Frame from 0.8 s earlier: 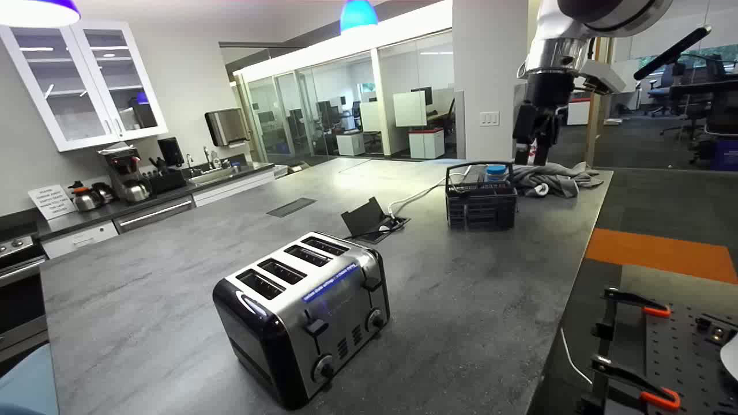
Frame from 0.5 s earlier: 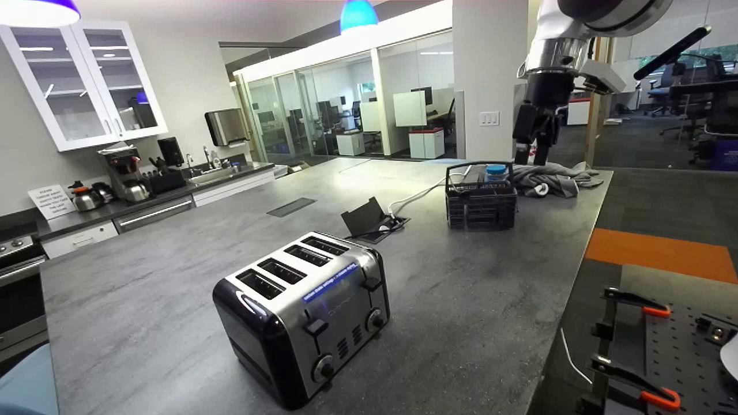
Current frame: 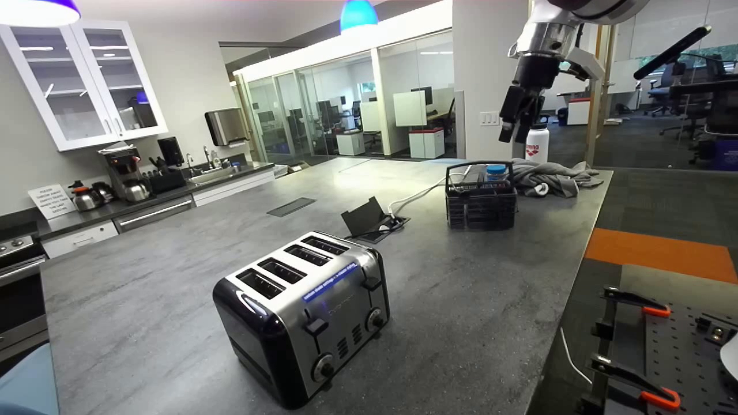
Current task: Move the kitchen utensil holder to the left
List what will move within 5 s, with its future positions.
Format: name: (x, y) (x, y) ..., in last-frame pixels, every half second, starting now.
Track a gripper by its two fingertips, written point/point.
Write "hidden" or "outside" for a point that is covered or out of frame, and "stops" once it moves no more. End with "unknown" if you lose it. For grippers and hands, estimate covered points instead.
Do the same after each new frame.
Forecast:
black plastic utensil basket: (481, 202) (481, 202) (481, 202) (481, 202) (481, 202) (481, 202) (481, 202) (479, 200) (475, 201) (469, 203) (464, 206)
gripper: (519, 144)/(505, 143) (501, 133)/(494, 139) (490, 136)/(489, 145) (486, 137)/(485, 146) (484, 148)/(484, 156) (483, 153)/(483, 163) (474, 160)/(474, 169) (470, 165)/(470, 168) (469, 166)/(469, 168) (465, 166)/(464, 168) (459, 166)/(457, 168)

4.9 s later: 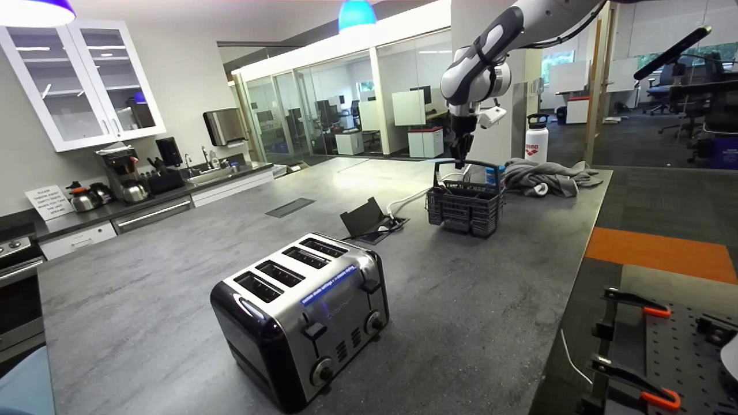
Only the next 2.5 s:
black plastic utensil basket: (465, 205) (461, 214) (457, 223) (454, 232) stops
gripper: (461, 165)/(458, 167) (448, 169)/(445, 171) (437, 178)/(433, 180) (445, 188)/(441, 190) (450, 188)/(443, 193) (458, 158)/(440, 169)

